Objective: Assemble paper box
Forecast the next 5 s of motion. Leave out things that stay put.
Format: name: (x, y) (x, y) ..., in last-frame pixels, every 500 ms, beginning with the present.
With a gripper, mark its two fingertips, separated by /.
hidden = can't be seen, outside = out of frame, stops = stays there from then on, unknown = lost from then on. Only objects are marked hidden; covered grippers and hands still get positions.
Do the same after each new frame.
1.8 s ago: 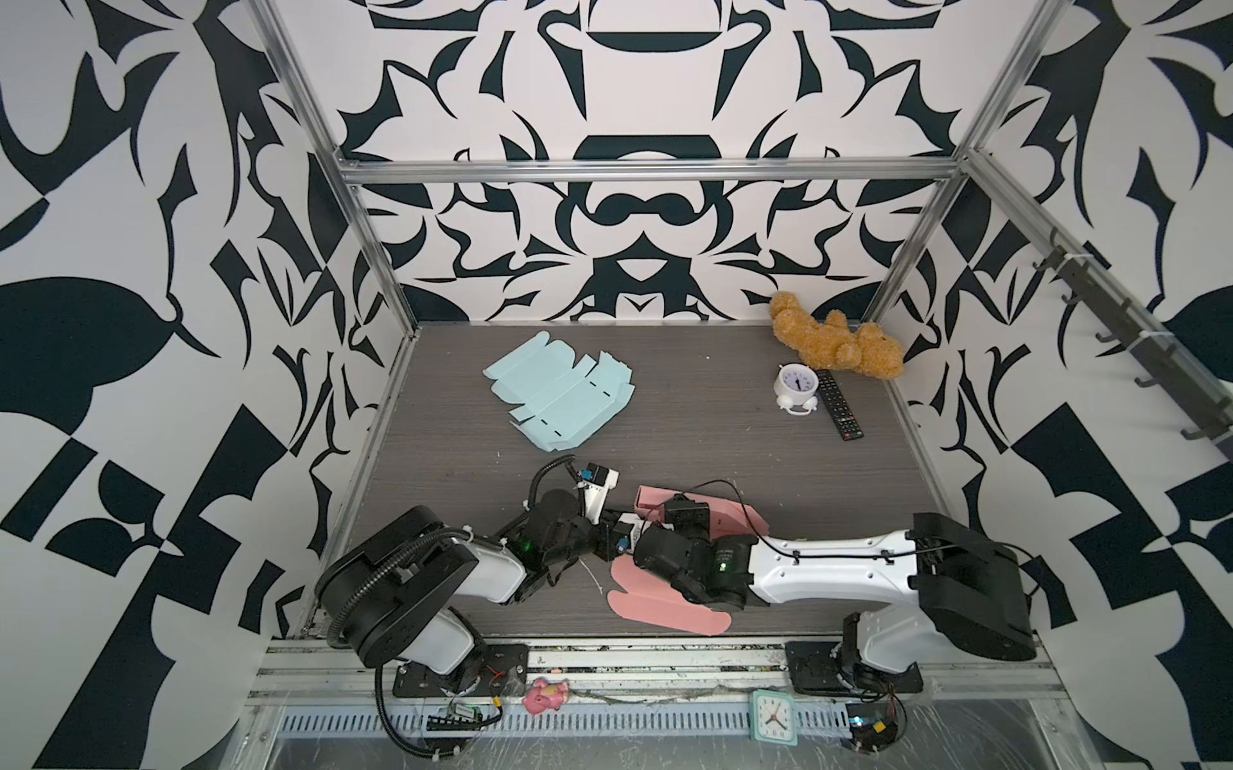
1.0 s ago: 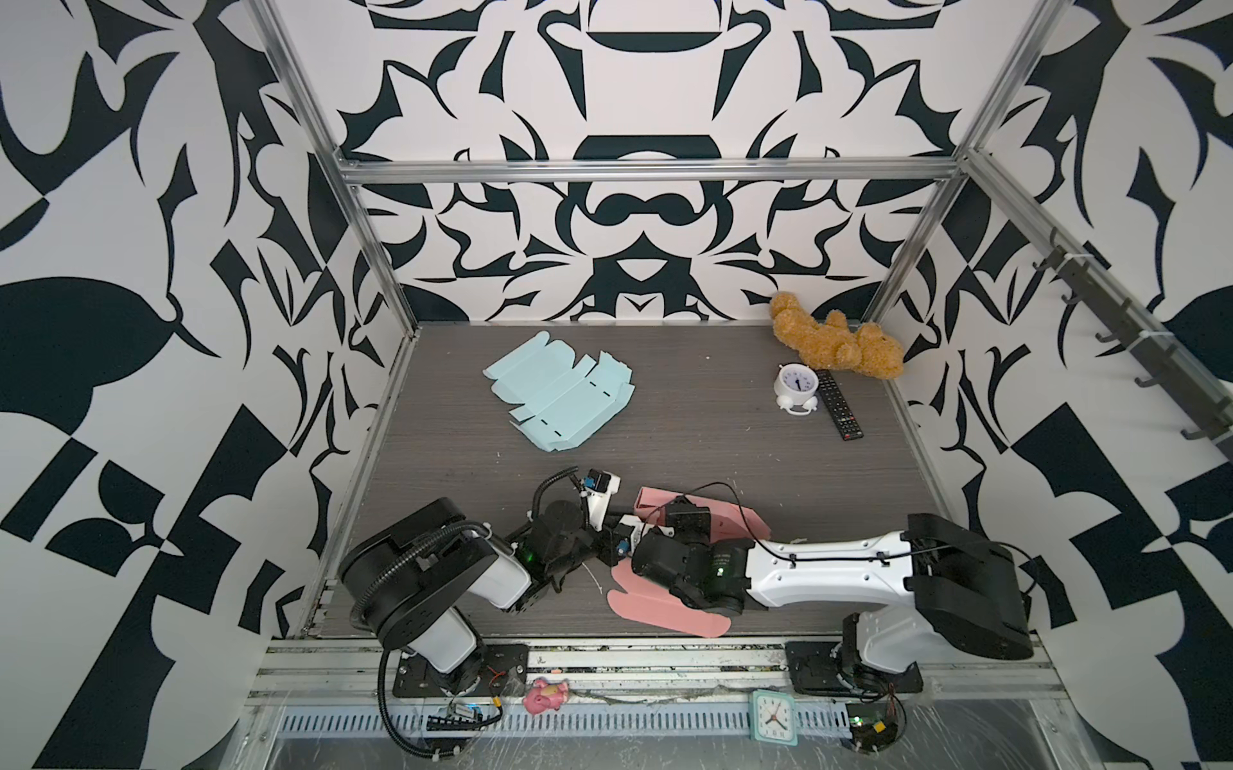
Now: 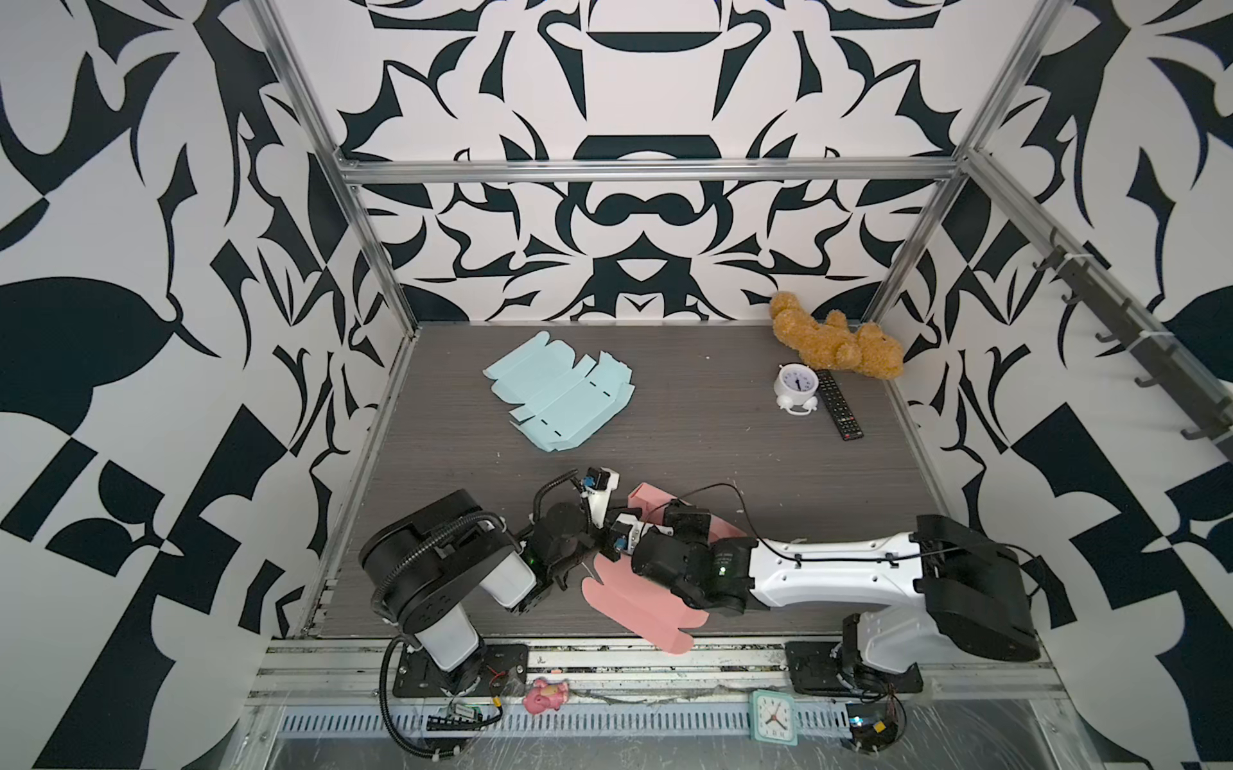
right gripper: (661, 516)/(669, 522) (667, 502)/(674, 508) (673, 488)/(679, 495) (673, 483)/(679, 490) (664, 491)/(670, 499) (660, 501)/(665, 508) (660, 502)/(665, 510) (660, 502)/(665, 510) (664, 502)/(668, 509) (669, 501)/(672, 508) (692, 474)/(696, 482)

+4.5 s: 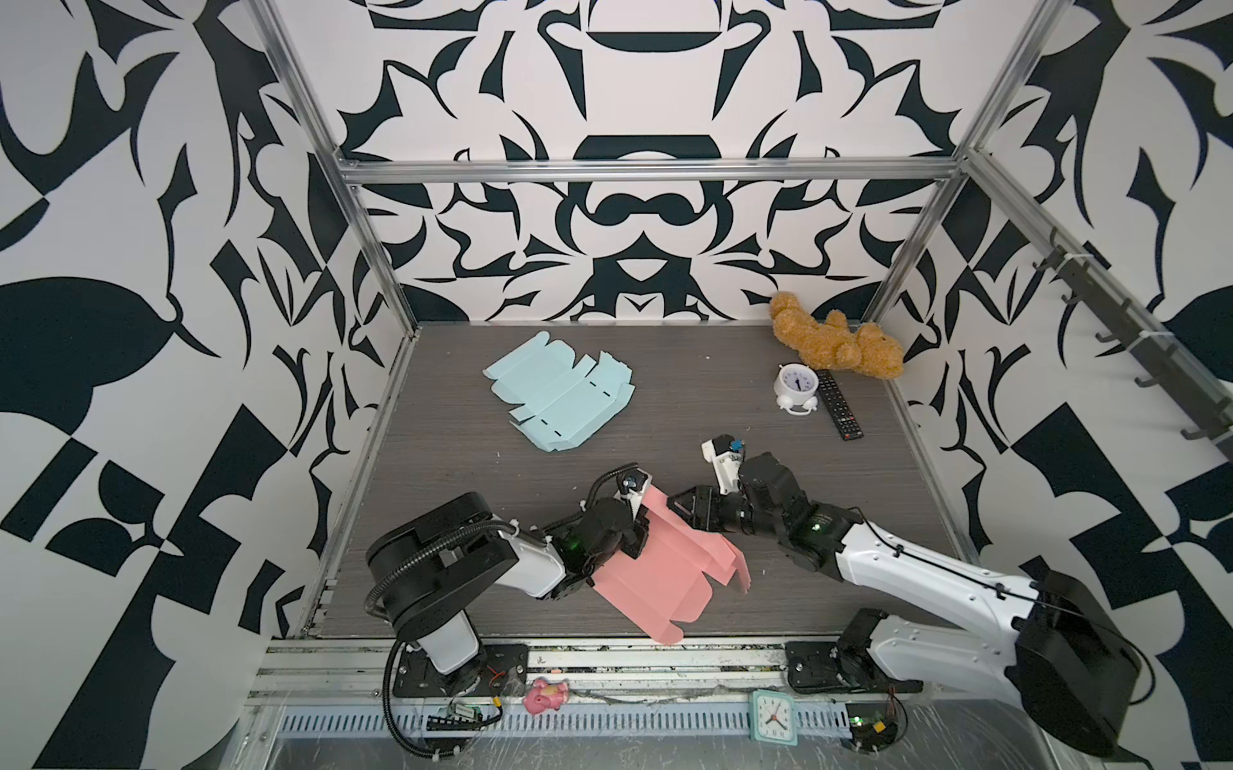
right gripper: (669, 501)/(672, 508) (692, 474)/(696, 482) (692, 478)/(696, 485) (679, 495)/(684, 503) (673, 504)/(679, 512) (674, 504)/(680, 512) (678, 489)/(682, 497) (680, 489)/(684, 497) (680, 488)/(684, 496) (684, 486)/(688, 495) (704, 480)/(711, 494)

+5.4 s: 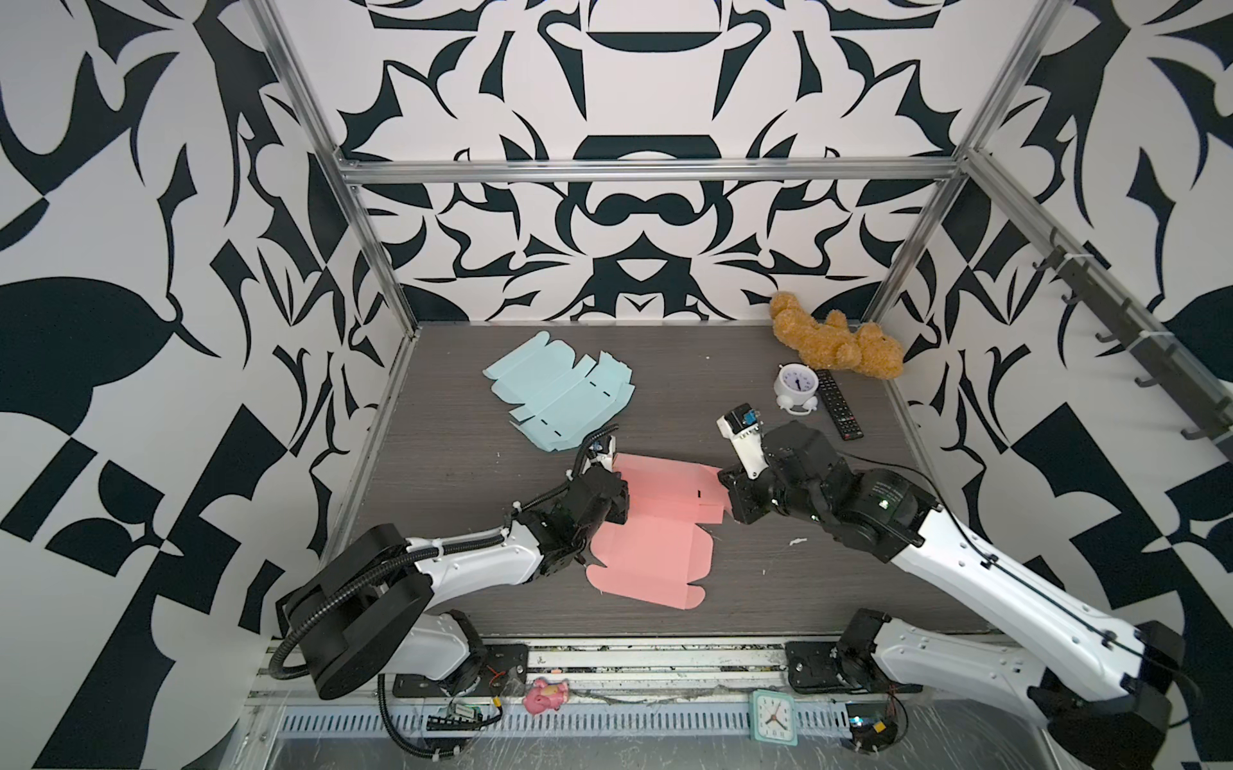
pink paper box: (657, 526) (655, 527) (653, 527) (653, 527) (651, 522) (647, 512) (649, 501) (651, 501) (653, 503) (649, 506) (639, 506)
left gripper: (624, 491)/(624, 501) (618, 491)/(619, 501) (614, 490)/(616, 500) (612, 487)/(616, 497) (607, 482)/(611, 492) (599, 475)/(603, 485) (596, 464)/(595, 474) (599, 464)/(597, 474) (601, 466)/(599, 476) (601, 470)/(597, 479) (589, 471)/(585, 479)
right gripper: (721, 475)/(728, 493) (708, 483)/(716, 498) (694, 489)/(702, 502) (677, 492)/(687, 504) (676, 492)/(685, 504) (692, 495)/(696, 506) (710, 508)/(716, 515) (701, 498)/(706, 506) (693, 489)/(695, 498) (693, 486)/(694, 496) (710, 491)/(709, 500)

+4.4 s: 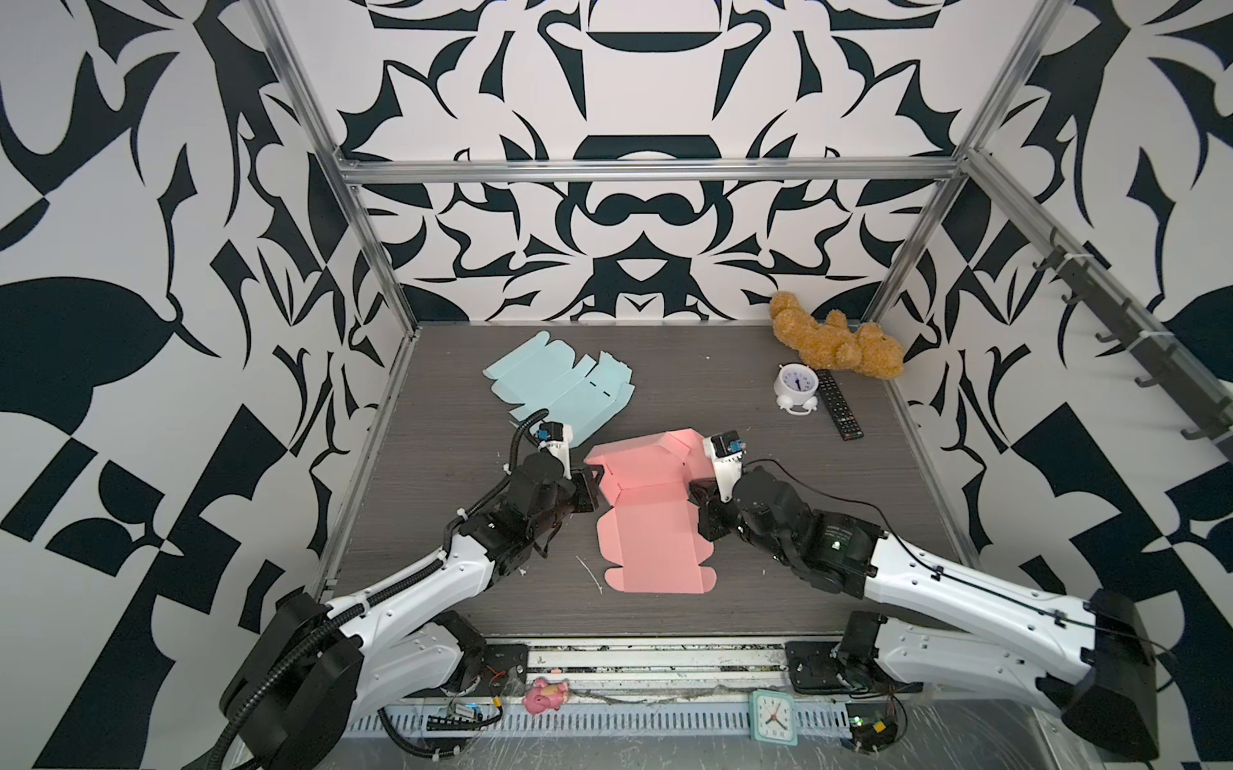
pink paper box: (651, 506) (641, 506) (631, 506) (629, 525) (630, 540) (628, 542) (629, 541) (631, 539) (633, 537) (640, 534) (646, 532)
left gripper: (603, 470)/(599, 479) (591, 471)/(587, 479) (580, 472)/(576, 479) (582, 483)/(578, 491) (586, 491)/(582, 499) (589, 491)/(585, 500) (589, 491)/(586, 501) (589, 492)/(587, 501) (590, 493)/(589, 501) stops
right gripper: (690, 485)/(692, 495) (707, 490)/(706, 499) (724, 494)/(720, 504) (717, 495)/(713, 505) (699, 498)/(694, 507) (680, 505)/(676, 513) (669, 503)/(667, 511) (660, 498)/(660, 507) (653, 494)/(655, 504) stops

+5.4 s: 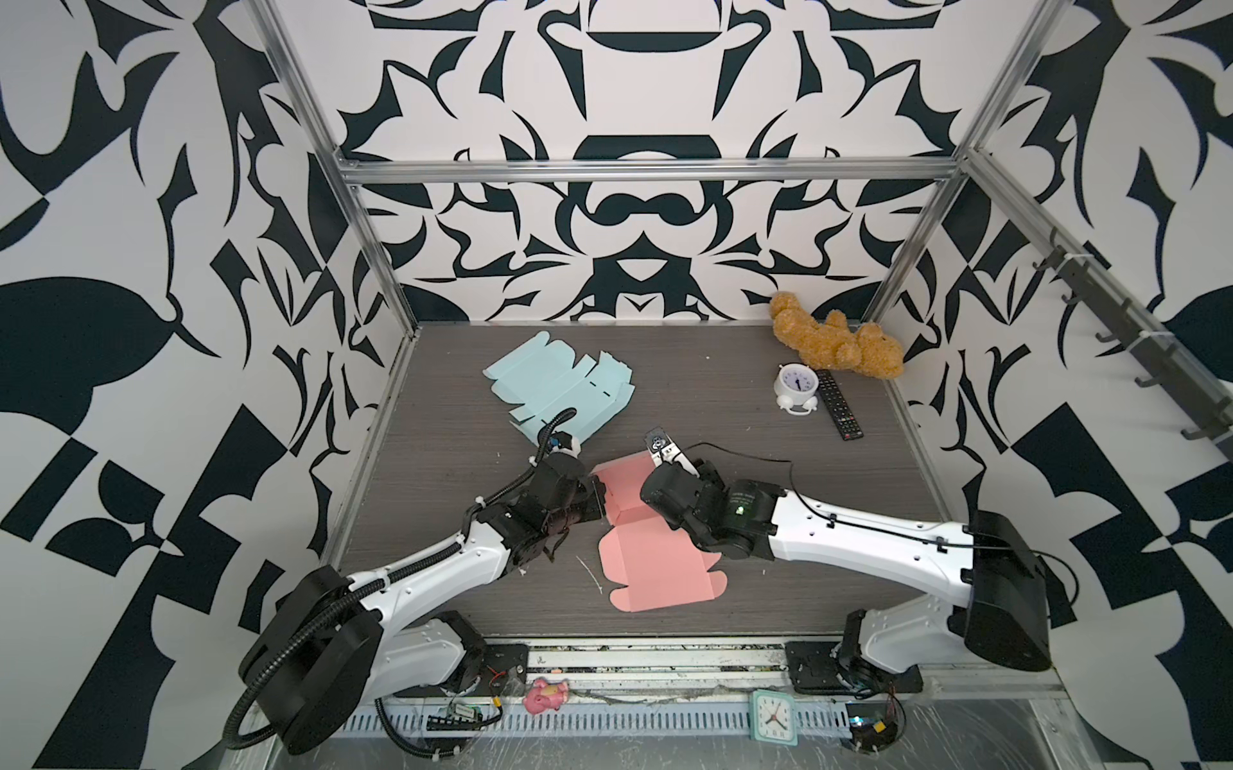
left gripper: (603, 487)/(605, 497) (611, 483)/(613, 493) (611, 483)/(613, 493) (611, 483)/(613, 493) (611, 483)/(613, 493) (611, 482)/(613, 491) (611, 480)/(613, 490) (610, 478)/(613, 487) (609, 479)/(613, 488) (612, 479)/(615, 489) (636, 481)/(633, 491)
right gripper: (647, 489)/(653, 499) (645, 487)/(651, 497) (638, 485)/(644, 495) (630, 483)/(636, 493) (624, 481)/(630, 491) (621, 480)/(627, 489) (616, 479)/(622, 488) (625, 477)/(631, 491) (641, 476)/(648, 498) (656, 473)/(667, 503) (661, 480)/(680, 508)

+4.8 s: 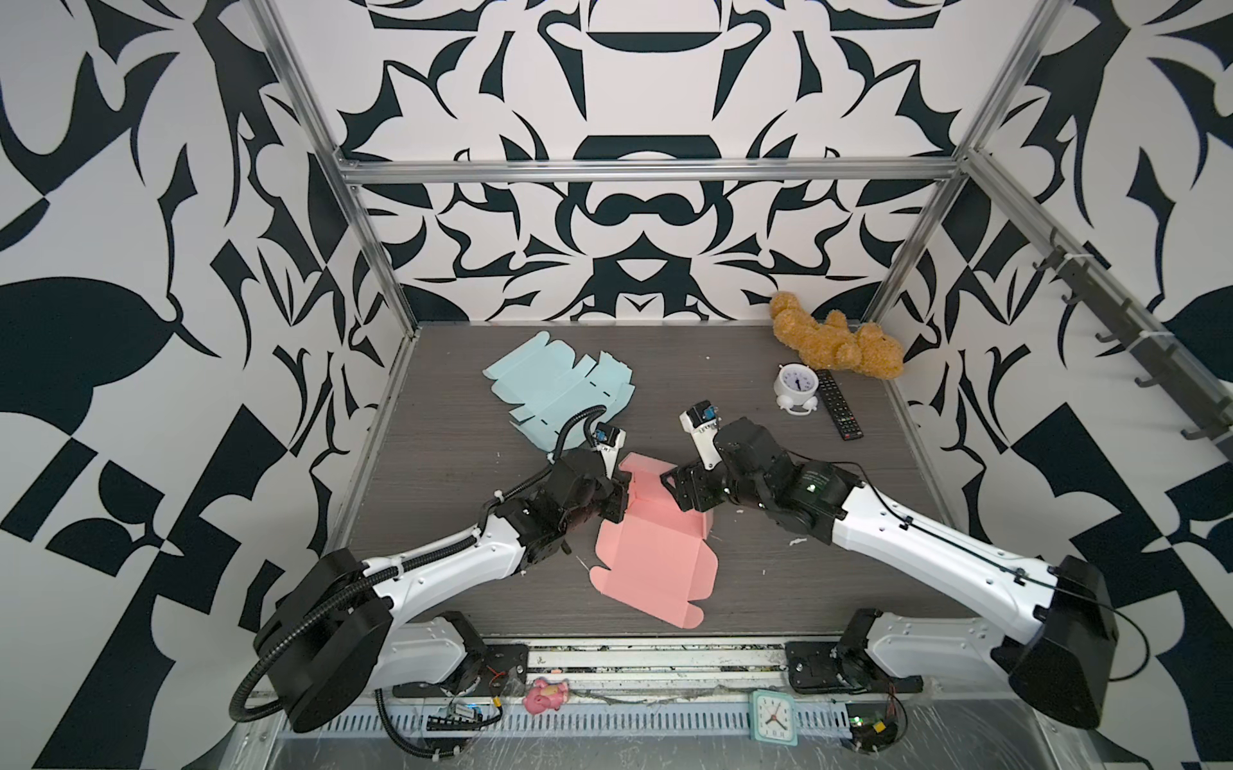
left gripper: (630, 479)/(628, 489) (648, 486)/(644, 495) (654, 486)/(650, 495) (657, 486)/(653, 496) (655, 490)/(652, 502) (645, 498)/(639, 515) (631, 506)/(622, 530) (623, 521)/(612, 547) (610, 533)/(601, 558) (618, 541)/(608, 563) (625, 541)/(615, 559)
right gripper: (661, 477)/(680, 506) (661, 485)/(680, 511) (662, 493)/(680, 516) (665, 495)/(682, 517) (672, 492)/(690, 514) (680, 491)/(697, 511) (686, 491)/(702, 510) stops

